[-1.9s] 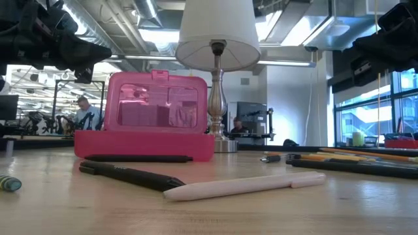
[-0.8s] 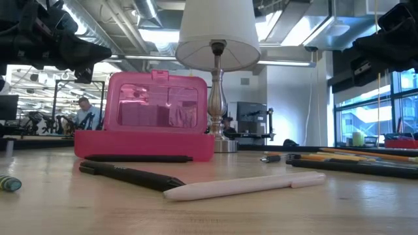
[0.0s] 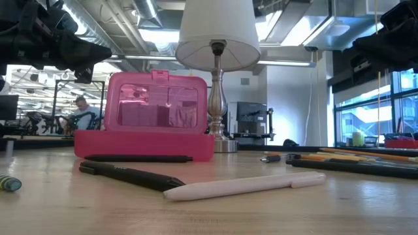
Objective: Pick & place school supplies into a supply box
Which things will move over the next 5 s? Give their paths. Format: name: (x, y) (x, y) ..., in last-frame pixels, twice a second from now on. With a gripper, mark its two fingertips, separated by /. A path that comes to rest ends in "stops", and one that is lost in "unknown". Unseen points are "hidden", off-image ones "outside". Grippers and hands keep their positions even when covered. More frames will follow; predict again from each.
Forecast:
robot's left gripper: (110, 53)/(110, 52) (110, 54)/(110, 53) (111, 55)/(109, 51) (114, 59)/(106, 47) (115, 58)/(109, 45) (107, 2)/outside (133, 6)/outside (156, 26)/(151, 22) (147, 52)/(135, 48) (126, 123)/(115, 131) (122, 135)/(119, 142)

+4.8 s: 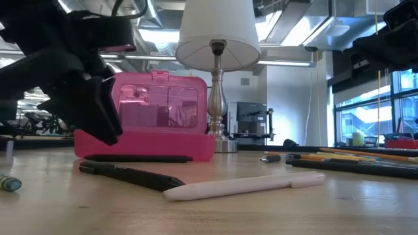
black pen: (138, 159) (138, 159) (140, 159) (140, 160) (148, 162) (149, 162) (151, 163) (152, 163) (155, 85) (147, 126) (146, 142)
robot's left gripper: (121, 134)/(117, 142) (118, 141)/(115, 149) (117, 157)/(114, 169) (111, 164)/(111, 173) (116, 172)/(115, 175) (112, 176)/(110, 180) (116, 175)/(114, 177) (118, 165)/(117, 166) (133, 88)/(133, 88) (130, 125)/(130, 126) (128, 145)/(127, 146)

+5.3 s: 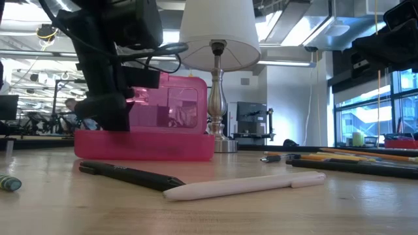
robot's left gripper: (128, 145)/(127, 146) (128, 144)/(127, 146) (128, 144)/(127, 146) (130, 142)/(129, 144) (131, 142)/(130, 144) (145, 135)/(144, 136) (164, 82)/(164, 82) (158, 47)/(157, 46) (157, 49)/(156, 47) (156, 52)/(155, 51) (156, 52)/(155, 51)
robot's right gripper: (357, 42)/(355, 44) (356, 35)/(354, 37) (341, 15)/(340, 17) (318, 15)/(317, 16) (332, 65)/(332, 65) (328, 71)/(329, 72) (337, 78)/(340, 81) (366, 99)/(371, 98) (368, 119)/(371, 116) (370, 140)/(371, 136) (374, 154)/(377, 151)

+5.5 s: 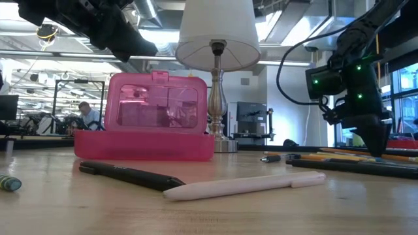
orange pencil with yellow eraser cap: (373, 155) (360, 141) (346, 128) (323, 106) (264, 54) (238, 24) (225, 25) (225, 25) (225, 23) (225, 37) (224, 51)
robot's left gripper: (156, 53)/(155, 51) (156, 53)/(155, 51) (156, 52)/(155, 51) (159, 48)/(158, 47) (188, 71)/(187, 69) (208, 85)/(208, 85) (221, 90)/(221, 90) (222, 88)/(222, 88) (225, 80)/(225, 80) (225, 79)/(225, 79) (224, 66)/(225, 66)
robot's right gripper: (377, 159)/(380, 157) (380, 159)/(380, 159) (378, 142)/(379, 142) (319, 113)/(320, 113) (258, 45)/(258, 46) (230, 22)/(230, 23) (223, 22)/(222, 24) (222, 20)/(222, 22) (223, 19)/(222, 21) (225, 17)/(224, 19) (221, 56)/(220, 58)

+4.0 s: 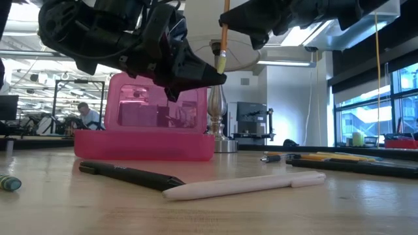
orange pencil with yellow eraser cap: (225, 23) (225, 37) (224, 51) (223, 67) (223, 76) (224, 74) (223, 69) (217, 60) (214, 55) stops
robot's left gripper: (225, 80)/(225, 80) (225, 79)/(225, 79) (224, 66)/(225, 66) (224, 58)/(224, 57) (221, 69)/(221, 68) (217, 57)/(216, 56) (215, 58)/(213, 55) (219, 50)/(215, 43) (222, 49)/(220, 43) (221, 47)/(221, 46) (221, 49)/(220, 47)
robot's right gripper: (223, 19)/(222, 21) (225, 17)/(224, 19) (221, 56)/(220, 58) (220, 87)/(220, 88) (221, 81)/(220, 83) (225, 83)/(223, 85) (222, 77)/(221, 79) (215, 66)/(214, 68) (210, 63)/(209, 65) (210, 63)/(209, 65) (213, 64)/(210, 72)

